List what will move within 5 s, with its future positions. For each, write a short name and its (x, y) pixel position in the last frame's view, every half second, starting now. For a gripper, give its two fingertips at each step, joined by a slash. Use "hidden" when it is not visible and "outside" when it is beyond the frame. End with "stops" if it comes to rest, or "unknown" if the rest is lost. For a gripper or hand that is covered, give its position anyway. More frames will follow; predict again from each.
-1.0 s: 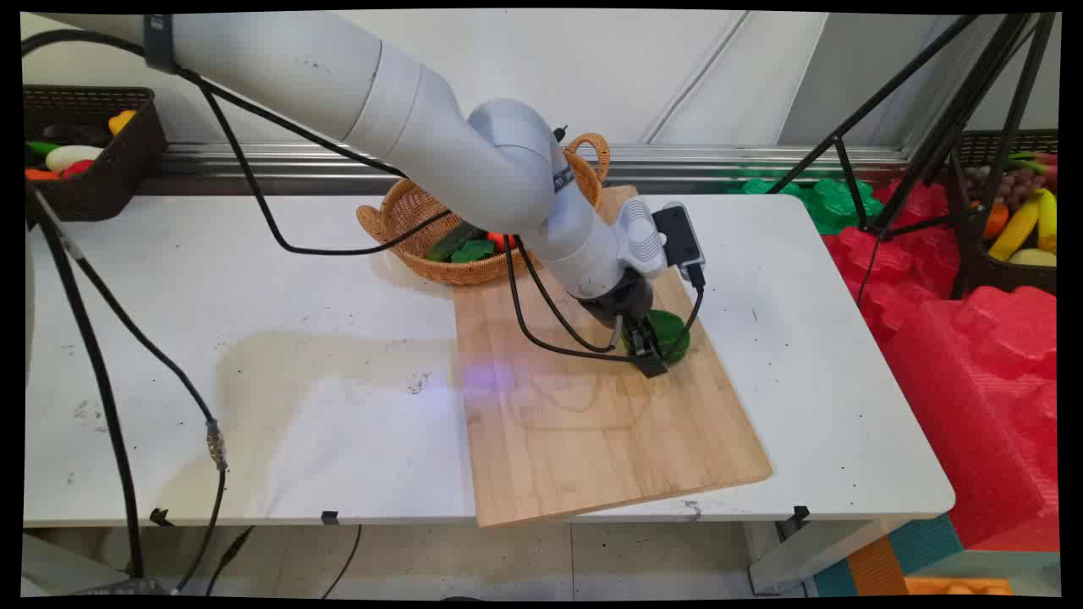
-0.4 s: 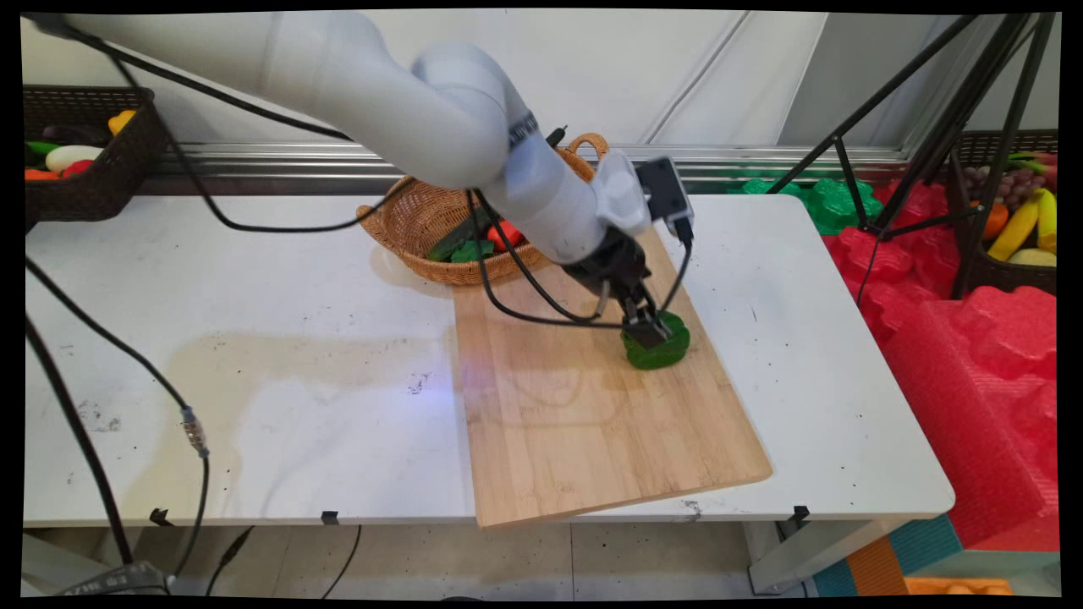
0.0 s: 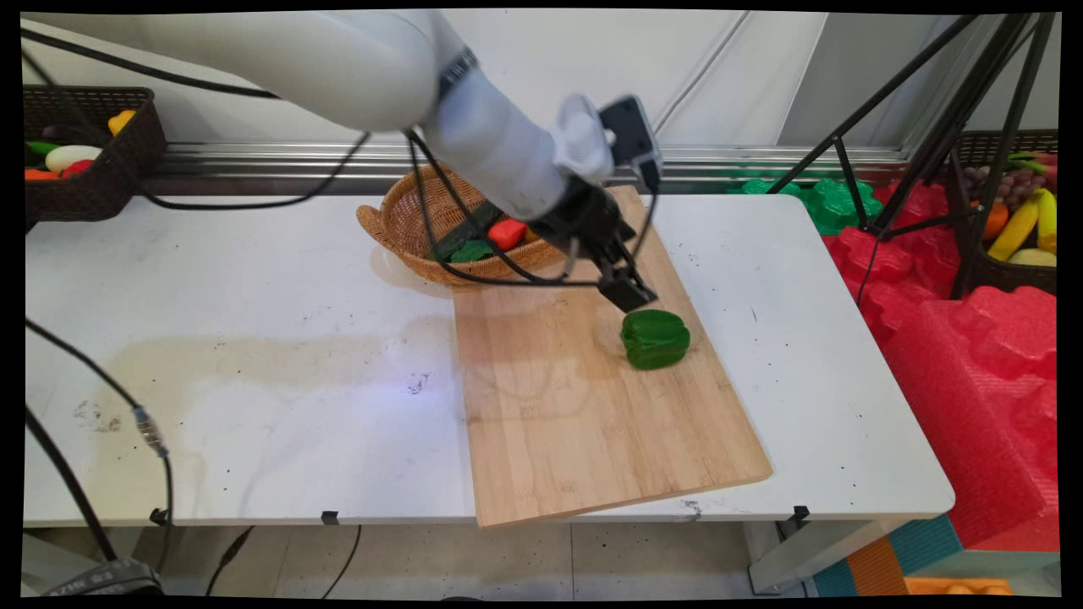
brown potato: hidden (552, 223) (552, 223) (552, 223) (552, 223) (552, 223) (552, 223) (552, 221) (555, 214) (559, 188) (559, 181)
robot gripper: (635, 308)/(646, 296) (564, 272)/(584, 260) (516, 217)/(538, 206) (516, 195)/(535, 187) (524, 196)/(535, 187) (535, 213)/(535, 197) (545, 229)/(535, 207) (549, 234)/(537, 211) (553, 231)/(540, 207) (554, 207)/(544, 182) (546, 204)/(542, 177)

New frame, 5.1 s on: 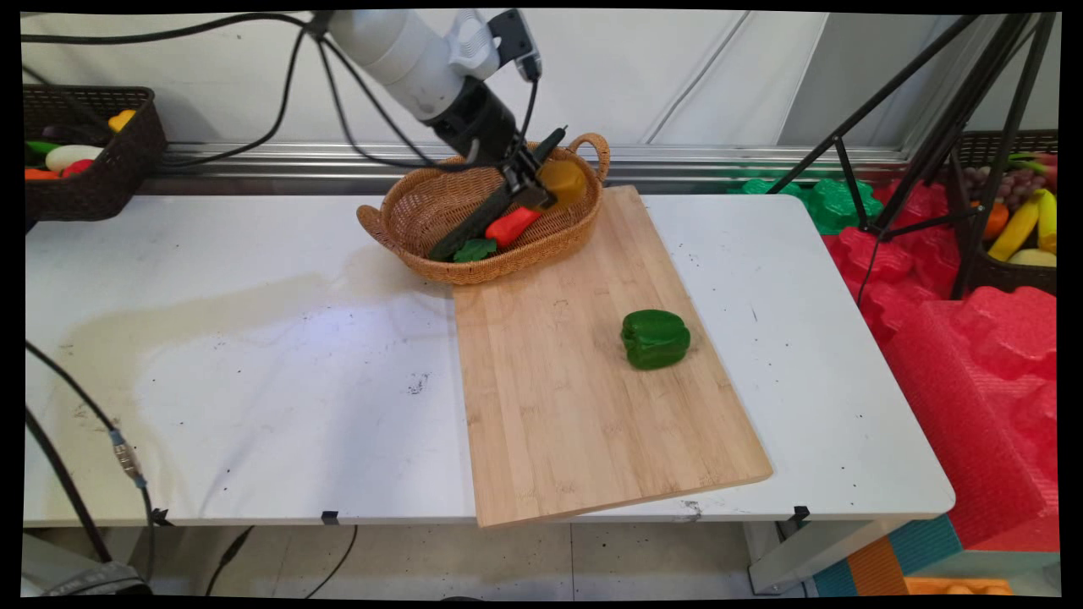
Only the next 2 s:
brown potato: (558, 181) (550, 261) (549, 342) (562, 394) (572, 413)
robot gripper: (543, 205)/(541, 178) (530, 283)/(533, 251) (529, 364)/(532, 326) (542, 416)/(545, 376) (552, 435)/(555, 396)

